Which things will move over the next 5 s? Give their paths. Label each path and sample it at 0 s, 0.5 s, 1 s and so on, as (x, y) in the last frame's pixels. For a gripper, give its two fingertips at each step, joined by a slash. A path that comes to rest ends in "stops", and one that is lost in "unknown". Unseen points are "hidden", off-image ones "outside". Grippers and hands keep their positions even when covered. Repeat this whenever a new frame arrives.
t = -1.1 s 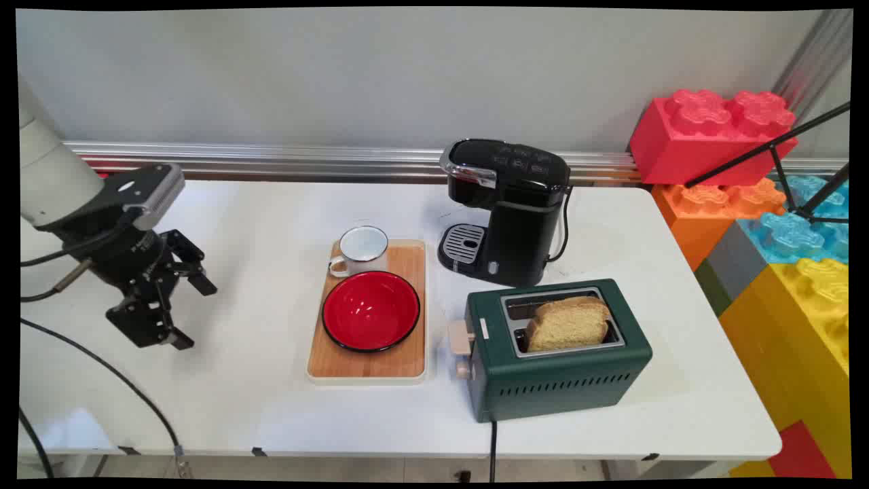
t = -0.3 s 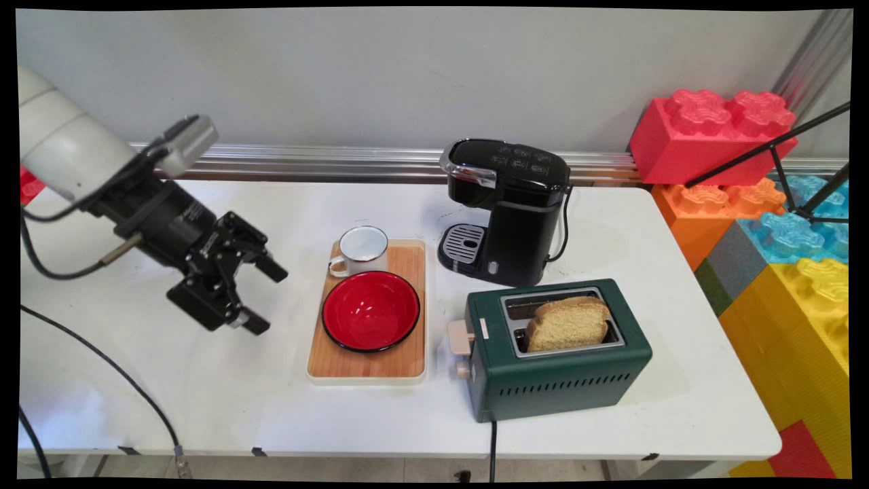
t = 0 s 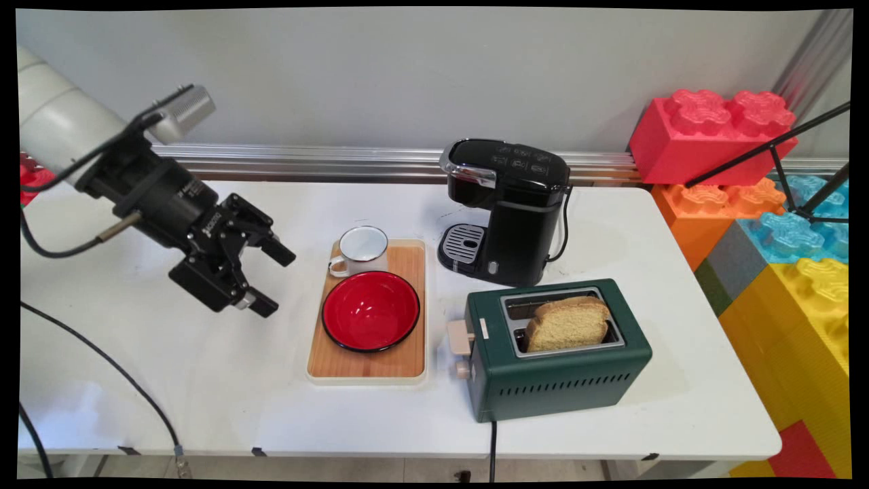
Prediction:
robot gripper: (274, 308)/(291, 262) (283, 294)/(294, 268) (313, 293)/(317, 287) (362, 307)/(366, 300) (408, 320)/(412, 313) (437, 330)/(440, 323) (456, 337)/(458, 331) (459, 346)/(462, 339) (460, 350)/(464, 344) stops

